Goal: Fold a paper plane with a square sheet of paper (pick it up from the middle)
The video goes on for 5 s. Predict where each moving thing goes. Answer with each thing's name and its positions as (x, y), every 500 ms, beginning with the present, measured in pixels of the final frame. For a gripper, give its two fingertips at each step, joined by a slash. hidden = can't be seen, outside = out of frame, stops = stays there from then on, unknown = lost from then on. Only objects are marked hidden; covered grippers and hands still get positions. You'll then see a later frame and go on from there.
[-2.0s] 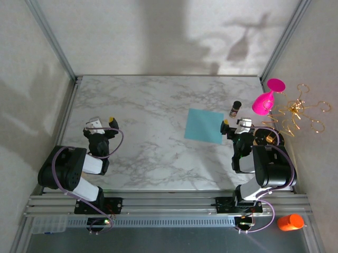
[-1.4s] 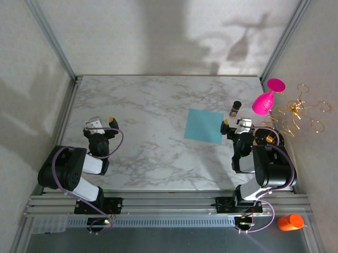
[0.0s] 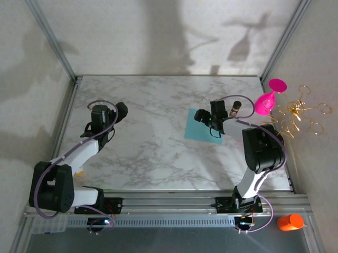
light blue paper sheet: (204, 126) (190, 131) (174, 137) (171, 138) (171, 138) (171, 138) (171, 138) (171, 138) (172, 131) (166, 135) (166, 137)
robot's left gripper: (108, 115)/(122, 106) (115, 115)/(128, 106) (123, 113)/(137, 105) (153, 127)/(170, 124) (164, 134)/(179, 134) (166, 135)/(180, 136) (167, 135)/(180, 135) (171, 133)/(175, 133) (167, 126)/(171, 124) (161, 131)/(164, 131) (160, 133)/(163, 133)
robot's right gripper: (198, 116)/(210, 122) (182, 125)/(194, 132) (162, 129)/(173, 136) (192, 113)/(208, 120) (206, 117)/(221, 125) (205, 120)/(220, 128) (205, 120)/(219, 128) (205, 119)/(219, 128) (198, 118)/(211, 125) (183, 126)/(192, 129) (171, 130)/(173, 131)

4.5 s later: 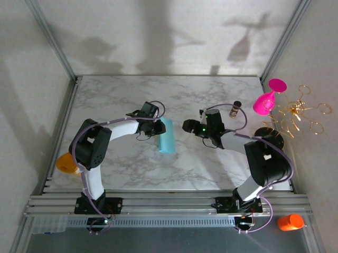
robot's left gripper: (161, 131)/(164, 131) (160, 133)/(163, 133) (160, 133)/(163, 133) (155, 134)/(162, 132) stops
robot's right gripper: (183, 126)/(192, 129) (171, 130)/(173, 131) (170, 133)/(171, 134) (170, 133)/(172, 134) (170, 133)/(172, 134) (178, 121)/(182, 122) (182, 122)/(187, 125) (181, 123)/(186, 126) (180, 123)/(184, 126) (177, 127)/(180, 129) (172, 132)/(173, 132)

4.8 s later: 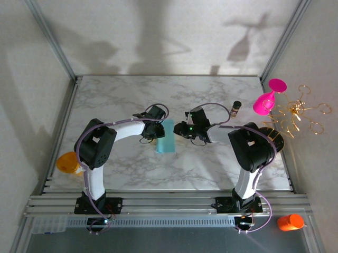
robot's left gripper: (155, 136)/(161, 135) (155, 136)/(161, 135) (155, 136)/(161, 135) (155, 137)/(161, 135) (155, 137)/(161, 135) (155, 137)/(161, 135) (154, 129)/(161, 128) (165, 130)/(167, 129) (163, 135)/(164, 134) (158, 135)/(160, 134) (154, 134)/(156, 133)

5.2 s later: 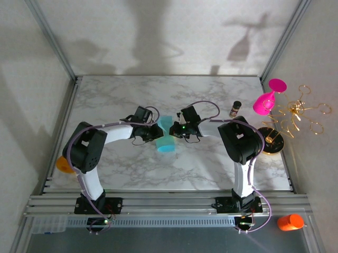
robot's left gripper: (160, 136)/(163, 136) (157, 142)/(158, 141) (165, 139)/(166, 138) (160, 146)/(161, 145) (157, 145)/(159, 145) (160, 149)/(162, 148) (153, 152)/(155, 152) (163, 131)/(164, 131) (156, 131)/(158, 130) (156, 124)/(158, 123) (160, 127)/(161, 126)

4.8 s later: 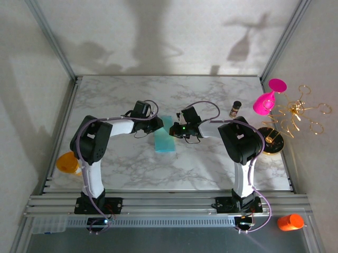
robot's left gripper: (161, 126)/(163, 126) (156, 124)/(158, 123) (151, 117)/(152, 117) (159, 120)/(160, 120) (151, 118)/(153, 117) (155, 118)/(157, 117) (159, 125)/(160, 124) stops
robot's right gripper: (172, 136)/(172, 137) (172, 137)/(172, 137) (172, 136)/(172, 137) (172, 136)/(172, 137) (172, 134)/(173, 134) (174, 131)/(174, 131) (174, 131)/(174, 131) (167, 134)/(168, 134) (159, 138)/(159, 138) (162, 142)/(163, 142) (166, 150)/(166, 150)

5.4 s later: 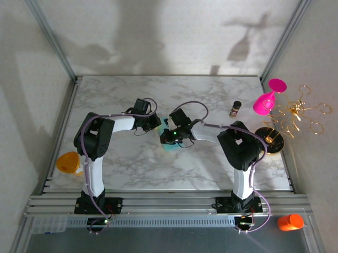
robot's left gripper: (159, 125)/(160, 124) (159, 125)/(160, 124) (160, 123)/(164, 121) (164, 129)/(170, 126) (165, 133)/(168, 132) (165, 132)/(169, 131) (163, 130)/(166, 128) stops
robot's right gripper: (161, 143)/(161, 143) (162, 146)/(162, 146) (167, 145)/(169, 145) (180, 131)/(187, 134) (181, 133)/(188, 136) (181, 141)/(188, 144) (179, 143)/(185, 146) (177, 145)/(183, 147) (175, 146)/(180, 148) (174, 144)/(178, 146) (176, 144)/(178, 145)

